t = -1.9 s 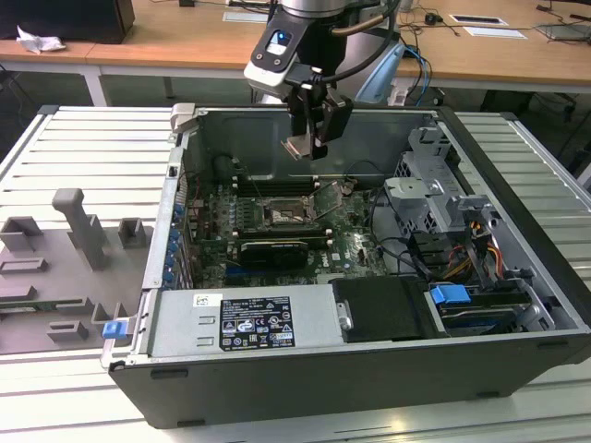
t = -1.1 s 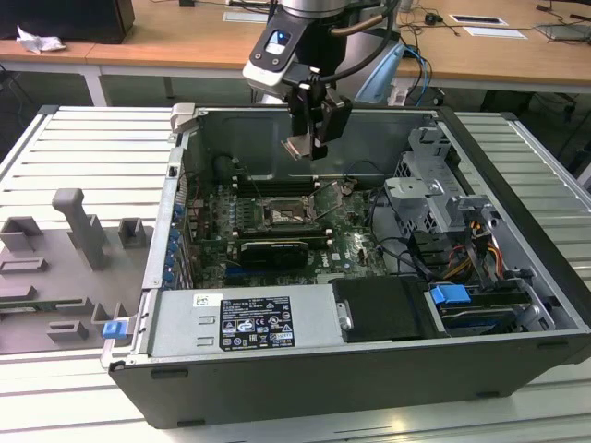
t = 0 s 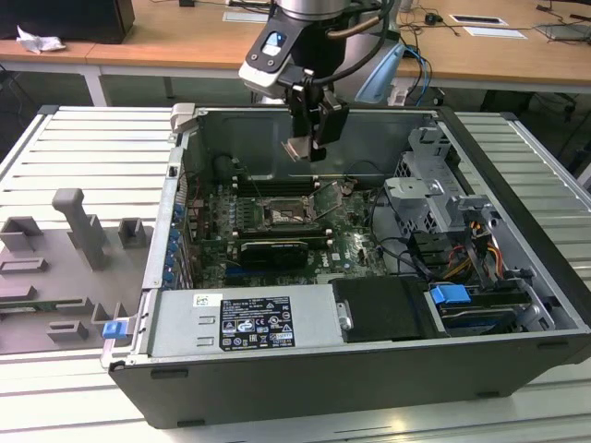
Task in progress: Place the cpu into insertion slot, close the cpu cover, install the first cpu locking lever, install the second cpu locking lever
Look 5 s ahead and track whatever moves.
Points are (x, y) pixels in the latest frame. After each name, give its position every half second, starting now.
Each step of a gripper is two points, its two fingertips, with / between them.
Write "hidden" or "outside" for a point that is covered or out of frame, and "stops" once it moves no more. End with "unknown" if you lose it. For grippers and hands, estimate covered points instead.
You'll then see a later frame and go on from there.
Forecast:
silver square CPU: (303, 148) (301, 149) (300, 151) (299, 153) (299, 155) (299, 156) (299, 157) stops
gripper: (315, 164)/(301, 145) (313, 166)/(299, 147) (312, 168)/(299, 149) (312, 171)/(298, 151) (311, 172)/(298, 153) (311, 172)/(298, 153) stops

